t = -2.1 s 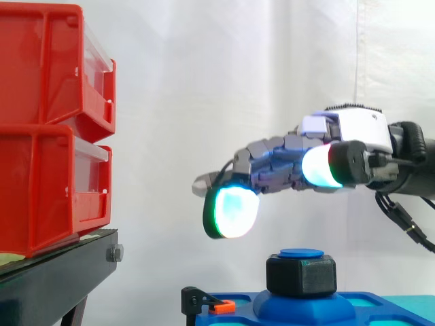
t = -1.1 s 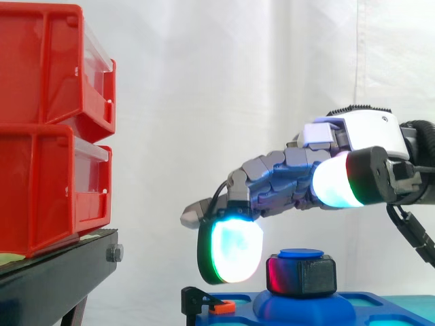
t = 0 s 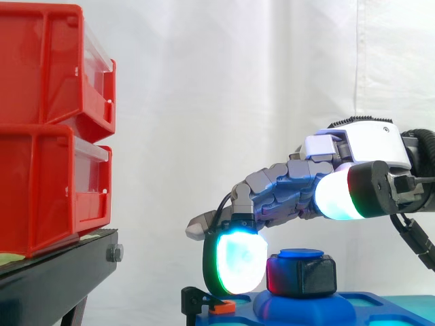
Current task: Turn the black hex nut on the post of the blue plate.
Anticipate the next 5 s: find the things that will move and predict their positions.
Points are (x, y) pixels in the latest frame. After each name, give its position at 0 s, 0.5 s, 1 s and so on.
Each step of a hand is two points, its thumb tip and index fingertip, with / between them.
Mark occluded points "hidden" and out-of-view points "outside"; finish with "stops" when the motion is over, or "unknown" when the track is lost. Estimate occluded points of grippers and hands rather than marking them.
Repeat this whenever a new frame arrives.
five-fingered robot hand: (319, 196)/(241, 287) (321, 199)/(244, 288) (320, 199)/(245, 286) (320, 199)/(245, 283) (323, 199)/(247, 280) (323, 200)/(247, 279) (324, 200)/(249, 277) (323, 198)/(252, 274) (323, 188)/(250, 266) (317, 158)/(237, 244) (314, 152)/(228, 243)

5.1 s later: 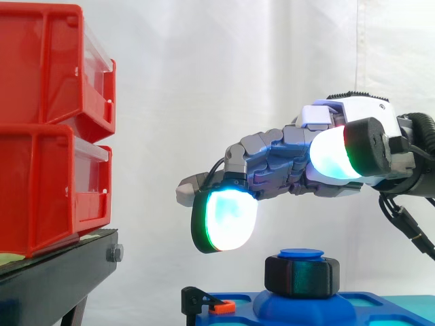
five-fingered robot hand: (314, 152)/(227, 244) (323, 176)/(234, 264) (322, 210)/(236, 271) (322, 243)/(239, 279) (328, 269)/(240, 282) (342, 254)/(239, 281) (345, 206)/(240, 281) (338, 175)/(242, 281) (334, 170)/(244, 278) (334, 186)/(244, 273) (338, 217)/(236, 268)

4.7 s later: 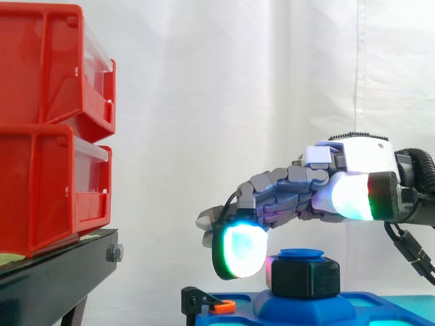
five-fingered robot hand: (336, 196)/(244, 271) (339, 230)/(231, 266) (340, 261)/(222, 265) (336, 277)/(225, 273) (331, 290)/(227, 279) (328, 285)/(226, 275) (324, 279)/(225, 270) (322, 274)/(226, 271) (323, 275)/(229, 278) (325, 280)/(232, 283) (328, 286)/(238, 291)

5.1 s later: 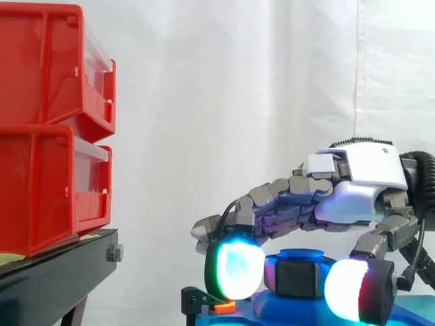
five-fingered robot hand: (329, 287)/(239, 292) (330, 289)/(238, 293) (328, 273)/(229, 280) (331, 222)/(223, 240) (348, 161)/(243, 193) (381, 171)/(303, 209) (420, 199)/(374, 240) (434, 204)/(402, 245) (434, 200)/(402, 240) stops

